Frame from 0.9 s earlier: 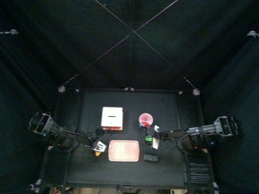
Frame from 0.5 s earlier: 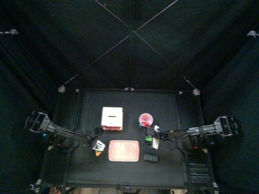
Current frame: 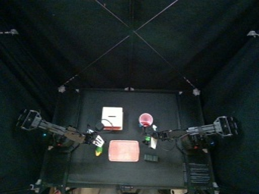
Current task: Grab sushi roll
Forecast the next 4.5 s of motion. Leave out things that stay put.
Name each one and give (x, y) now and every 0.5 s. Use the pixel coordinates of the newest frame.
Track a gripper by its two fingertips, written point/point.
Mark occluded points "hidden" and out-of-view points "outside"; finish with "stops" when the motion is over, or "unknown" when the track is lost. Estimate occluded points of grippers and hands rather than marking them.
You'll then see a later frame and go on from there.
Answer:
robot's left gripper: (102, 137)/(108, 142) (110, 130)/(114, 138) (117, 130)/(116, 140) (116, 130)/(115, 140) (115, 131)/(114, 141) (114, 134)/(112, 144) stops
robot's right gripper: (141, 143)/(142, 134) (138, 145)/(140, 137) (141, 149)/(144, 142) (145, 154)/(150, 149) (149, 155)/(154, 148) (149, 161)/(151, 153) (148, 163)/(150, 154) stops

